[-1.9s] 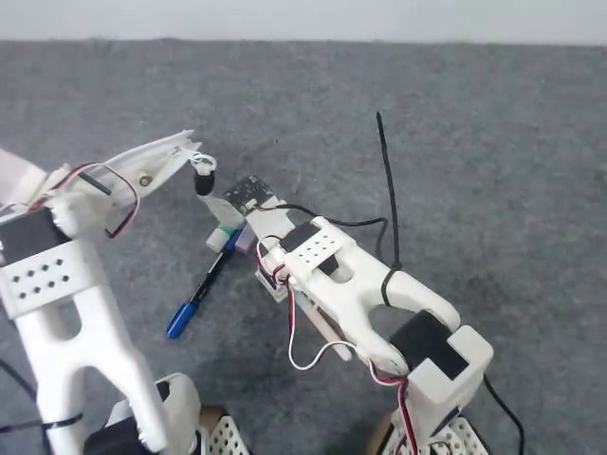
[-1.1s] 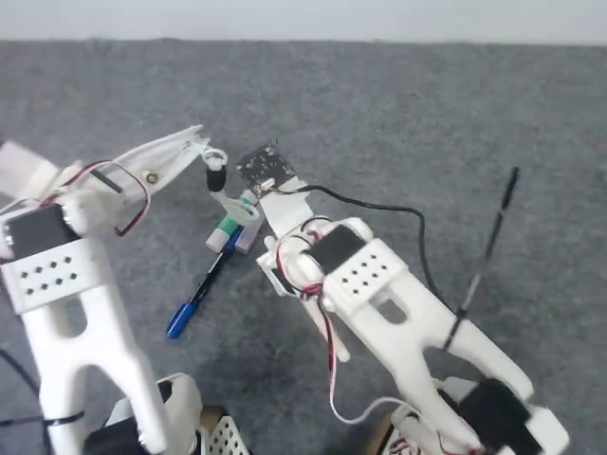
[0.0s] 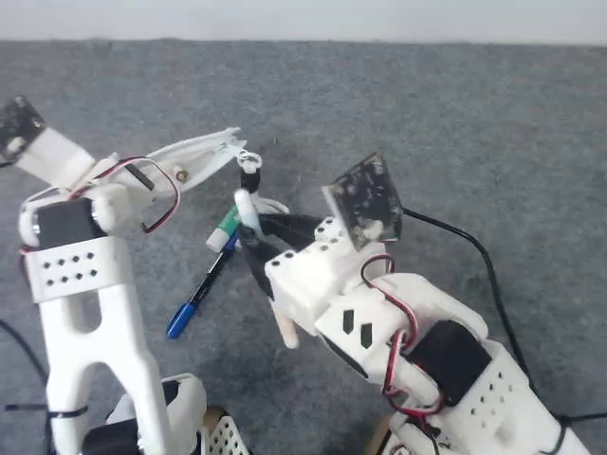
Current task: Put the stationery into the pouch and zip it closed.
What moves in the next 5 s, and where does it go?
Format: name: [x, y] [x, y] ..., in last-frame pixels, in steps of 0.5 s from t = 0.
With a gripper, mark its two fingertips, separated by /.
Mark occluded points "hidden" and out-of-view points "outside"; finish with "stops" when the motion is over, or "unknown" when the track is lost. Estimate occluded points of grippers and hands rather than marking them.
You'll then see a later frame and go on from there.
translucent white zipper pouch: [171, 171] [171, 170] [171, 170] [171, 170] [172, 171] [174, 172] [177, 173] [176, 172] [161, 173] [123, 174] [97, 177]
pastel pink and blue pen: [267, 268] [239, 218] [196, 150] [197, 116] [197, 128] [193, 150] [188, 172] [174, 182] [148, 186] [112, 192] [91, 195]
left gripper: [141, 188]/[145, 183] [141, 188]/[145, 183] [141, 188]/[145, 183] [141, 188]/[145, 183] [141, 188]/[145, 183] [141, 188]/[145, 183] [141, 188]/[145, 183] [140, 188]/[144, 183] [127, 189]/[131, 184] [94, 192]/[97, 187] [73, 196]/[77, 191]
right gripper: [238, 227]/[258, 218] [215, 177]/[237, 166] [174, 117]/[198, 101] [176, 74]/[199, 64] [182, 100]/[203, 92] [185, 136]/[203, 126] [188, 172]/[202, 160] [194, 200]/[221, 170] [207, 204]/[240, 169] [231, 203]/[266, 175] [242, 219]/[276, 204]

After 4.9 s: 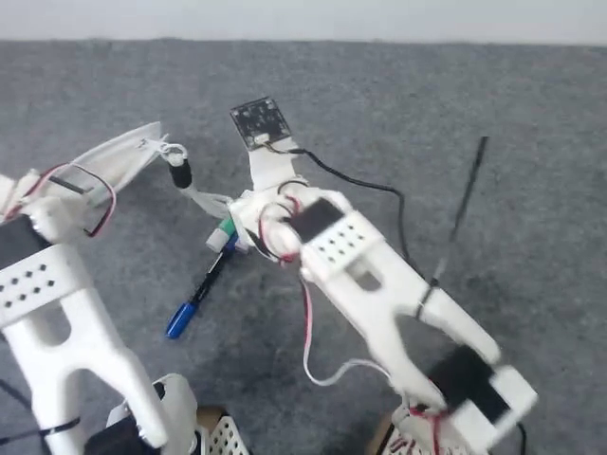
translucent white zipper pouch: [97, 177] [97, 177] [97, 177] [97, 177] [97, 177] [97, 177] [97, 177] [97, 177] [97, 177] [117, 172] [150, 164]
pastel pink and blue pen: [91, 195] [91, 195] [91, 195] [91, 195] [91, 195] [91, 195] [91, 195] [91, 195] [91, 195] [108, 191] [138, 183]
lavender eraser: [249, 232] [249, 232] [248, 232] hidden hidden [280, 250] [289, 260] [289, 262] [278, 256] [273, 245] [272, 232]
left gripper: [73, 196]/[77, 191] [73, 196]/[77, 191] [73, 196]/[77, 191] [73, 196]/[77, 191] [73, 196]/[77, 191] [73, 196]/[77, 191] [73, 196]/[77, 191] [73, 196]/[77, 191] [73, 196]/[77, 191] [91, 192]/[95, 187] [120, 185]/[124, 180]
right gripper: [243, 218]/[277, 201] [240, 225]/[271, 214] [238, 228]/[264, 222] [241, 228]/[261, 222] [255, 240]/[274, 231] [268, 251]/[286, 241] [278, 261]/[296, 250] [278, 269]/[297, 258] [266, 259]/[285, 248] [261, 247]/[280, 237] [259, 234]/[280, 224]

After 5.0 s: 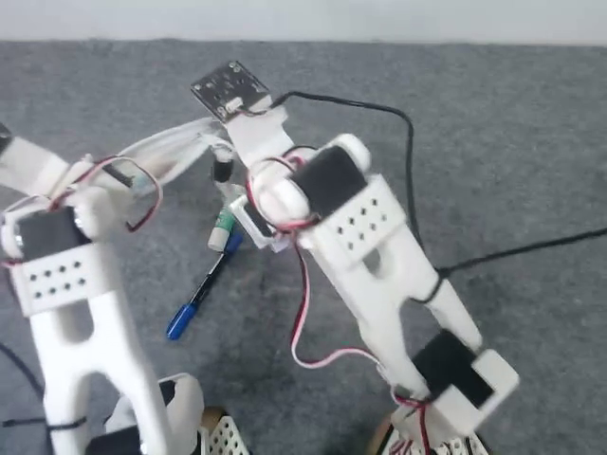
translucent white zipper pouch: [150, 164] [169, 167] [172, 167] [176, 170] [180, 172] [180, 171] [181, 172] [182, 172] [177, 173] [158, 178] [126, 181]
pastel pink and blue pen: [138, 183] [152, 175] [155, 176] [159, 179] [163, 181] [163, 180] [163, 180] [163, 181] [160, 183] [155, 185] hidden
lavender eraser: [272, 232] [263, 208] [255, 197] [234, 184] [214, 174] [203, 173] [200, 171] [193, 174] [193, 174] hidden hidden
left gripper: [120, 185]/[124, 180] [134, 187]/[138, 182] [136, 189]/[140, 184] [141, 191]/[145, 186] [144, 192]/[148, 188] [144, 192]/[148, 188] [144, 192]/[148, 188] [144, 192]/[148, 188] [140, 194]/[144, 189] [123, 198]/[127, 193] [96, 203]/[99, 198]
right gripper: [259, 234]/[280, 224] [249, 213]/[274, 201] [238, 202]/[266, 186] [213, 190]/[242, 174] [191, 180]/[221, 163] [183, 177]/[208, 159] [179, 172]/[201, 154] [175, 174]/[197, 151] [181, 177]/[210, 144] [191, 187]/[221, 157] [202, 198]/[234, 174]

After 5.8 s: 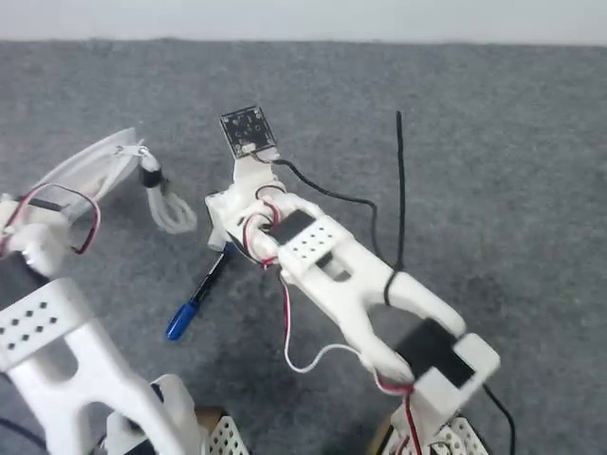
green and white glue stick: [225, 218] [225, 218] [225, 218] [228, 217] [226, 212] [247, 210] [266, 208] [285, 230] [289, 237] stops
right gripper: [219, 214]/[254, 201] [215, 218]/[249, 210] [214, 218]/[245, 212] [217, 214]/[238, 211] [215, 208]/[235, 204] [236, 205]/[256, 200] [254, 205]/[274, 198] [271, 224]/[291, 215] [274, 233]/[294, 223] [273, 237]/[293, 227] [273, 242]/[293, 230]

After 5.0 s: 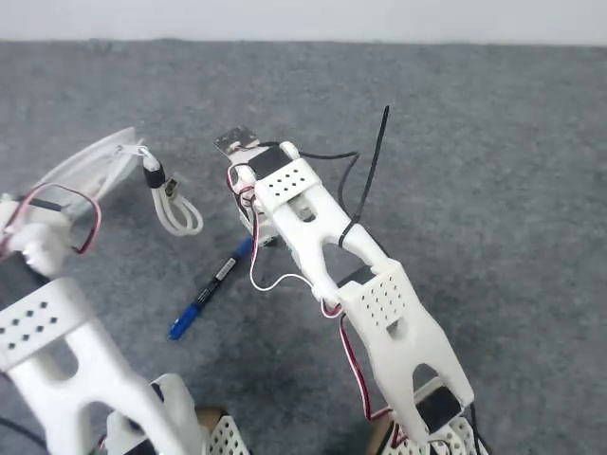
translucent white zipper pouch: [76, 185] [76, 183] [76, 182] [84, 181] [125, 179] [167, 176] [183, 175] [183, 175] [183, 176] stops
green and white glue stick: [287, 241] [290, 244] [293, 248] [295, 247] [290, 228] [285, 209] [271, 191] [252, 174] [219, 173] [195, 176] [188, 162]
left gripper: [52, 210]/[56, 206] [52, 209]/[56, 204] [52, 209]/[56, 204] [59, 207]/[63, 203] [96, 201]/[100, 196] [132, 195]/[136, 190] [147, 192]/[151, 188] stops
right gripper: [273, 242]/[293, 230] [275, 242]/[296, 230] [277, 244]/[298, 232] [277, 242]/[300, 230] [270, 225]/[298, 211] [263, 209]/[297, 193] [250, 189]/[288, 175] [234, 166]/[275, 156] [200, 169]/[233, 153] [175, 176]/[201, 155] [168, 162]/[195, 141]

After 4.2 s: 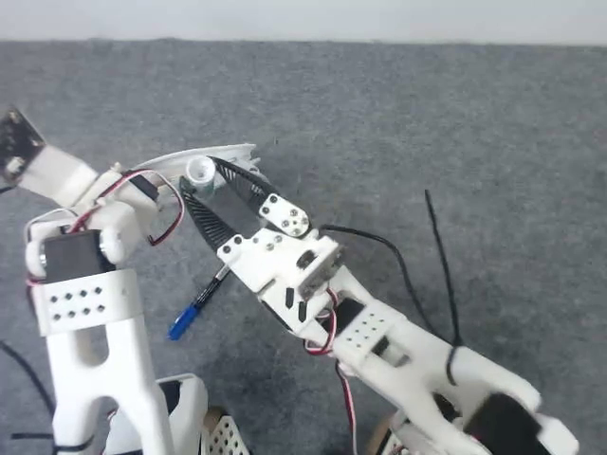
translucent white zipper pouch: [183, 176] [187, 182] [185, 178] [185, 179] [188, 182] [185, 184] [160, 186] [110, 191] [59, 195] [49, 197] [49, 197]
green and white glue stick: [202, 177] [191, 174] [187, 154] [191, 169] [195, 178] [197, 180] [177, 183] [126, 189] [75, 196] [65, 197] [65, 197]
left gripper: [147, 193]/[151, 189] [149, 193]/[153, 189] [149, 193]/[153, 189] [149, 194]/[153, 189] [151, 196]/[155, 191] [148, 198]/[152, 193] [125, 202]/[129, 197] [78, 210]/[82, 206] [30, 219]/[34, 214] [21, 221]/[25, 216] [21, 221]/[25, 216]
right gripper: [181, 177]/[209, 156] [172, 175]/[196, 155] [166, 154]/[193, 132] [169, 174]/[190, 147] [173, 180]/[200, 147] [185, 186]/[216, 150] [198, 197]/[230, 163] [206, 207]/[241, 179] [214, 216]/[252, 194] [219, 228]/[254, 210] [223, 241]/[254, 225]

